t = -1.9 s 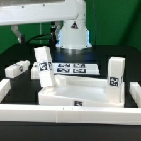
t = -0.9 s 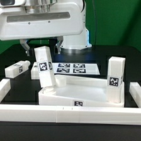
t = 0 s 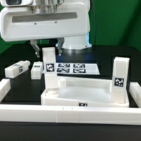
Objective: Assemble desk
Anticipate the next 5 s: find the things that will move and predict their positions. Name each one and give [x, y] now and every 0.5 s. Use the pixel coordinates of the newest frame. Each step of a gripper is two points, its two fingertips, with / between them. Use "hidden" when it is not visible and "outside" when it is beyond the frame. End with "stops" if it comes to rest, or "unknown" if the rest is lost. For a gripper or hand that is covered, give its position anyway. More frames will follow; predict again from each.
white desk leg: [50, 69] [55, 72] [62, 74] [64, 75] [67, 77] [68, 78] [69, 78] [70, 78] [72, 78] [74, 78] [76, 78]
white desk leg: [120, 80] [124, 76] [125, 73] [125, 72] [125, 71] [124, 71] [124, 70] [124, 70] [124, 69] [123, 68] [123, 67]
white desk top: [85, 94] [87, 93] [88, 92] [89, 92] [88, 91] [88, 91] [88, 91] stops
gripper: [43, 56]/[54, 55] [48, 58]/[60, 57] [54, 60]/[67, 59] [56, 62]/[68, 60] [60, 65]/[73, 63] [62, 67]/[75, 66] [62, 67]/[75, 66] [62, 67]/[76, 67] [63, 67]/[74, 68] [65, 66]/[72, 69] [62, 65]/[78, 72]

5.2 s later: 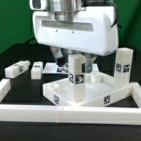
white desk leg: [77, 78] [77, 78] [77, 78] [77, 78] [76, 78] [76, 79] [76, 79] [78, 79] [81, 79] stops
gripper: [62, 65]/[84, 71] [62, 67]/[90, 68] [61, 68]/[90, 67] [61, 71]/[88, 66] [69, 70]/[80, 68] [68, 70]/[81, 69] [70, 69]/[82, 70] [74, 69]/[82, 72] [74, 68]/[86, 73] [72, 69]/[97, 72] [72, 71]/[101, 70]

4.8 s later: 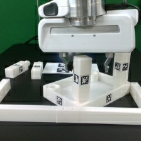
white desk leg: [82, 79] [81, 79] [79, 79] [79, 79] [81, 79] [83, 79] [89, 80] stops
white desk leg: [122, 66] [122, 67] [122, 67] [122, 67] [122, 66] [122, 66] [119, 64] stops
gripper: [72, 70]/[101, 71] [68, 72]/[97, 70] [70, 72]/[88, 70] [73, 72]/[85, 70] [73, 71]/[86, 71] [75, 72]/[87, 73] [82, 71]/[90, 74] [77, 70]/[99, 75] [78, 71]/[107, 72] [76, 73]/[105, 71] [75, 74]/[102, 70]

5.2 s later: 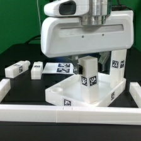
white desk leg: [89, 80] [89, 80] [89, 80] [93, 80] [97, 80] [98, 81] [98, 81] [98, 81] [98, 81] [98, 81] [96, 81]
white desk leg: [118, 64] [118, 64] [118, 64] [113, 63] [112, 63] [114, 63] [114, 63] [114, 63] [114, 63] [114, 63] [124, 64]
white desk top: [86, 89] [86, 89] [86, 89] [84, 89] [84, 89] [86, 89] [86, 89] [86, 89] [86, 89] [86, 89] [92, 89]
gripper: [81, 73]/[96, 71] [83, 73]/[95, 72] [81, 73]/[94, 73] [86, 72]/[96, 74] [90, 71]/[98, 75] [84, 71]/[107, 76] [85, 72]/[114, 74] [84, 74]/[113, 72] [88, 74]/[108, 72] [91, 73]/[104, 73] [90, 72]/[102, 74]

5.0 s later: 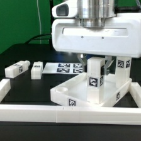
white desk leg: [96, 81] [97, 80] [96, 80] [97, 80] [97, 80] [97, 80] [97, 80] [97, 80] [97, 80] [97, 80] [99, 80]
gripper: [90, 72]/[102, 74] [92, 72]/[102, 75] [91, 71]/[101, 74] [91, 64]/[114, 69] [89, 57]/[114, 60] [86, 59]/[110, 62] [84, 62]/[107, 65] [72, 69]/[95, 71] [68, 74]/[89, 77] [59, 78]/[80, 81] [62, 84]/[79, 87]

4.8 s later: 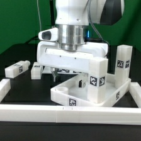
white desk leg: [97, 80] [102, 81] [105, 80] [109, 80] [114, 77] [123, 73] [124, 69] [121, 64] [111, 62] hidden hidden
white desk leg: [123, 64] [125, 64] [124, 63] [123, 62] [117, 60] [107, 57] hidden hidden [56, 56] [58, 57] [62, 60]
white desk top: [91, 89] [94, 89] [95, 89] [96, 89] [96, 88] [97, 86] [94, 84] [87, 83] [79, 83] [80, 86] [89, 89]
gripper: [59, 82]/[79, 86] [67, 85]/[75, 87] [70, 86]/[72, 86] [70, 86]/[72, 86] [69, 86]/[71, 86] [70, 86]/[72, 86] [71, 86]/[73, 86] [74, 87]/[76, 87] [76, 89]/[76, 89] [90, 94]/[90, 93] [96, 98]/[96, 97]

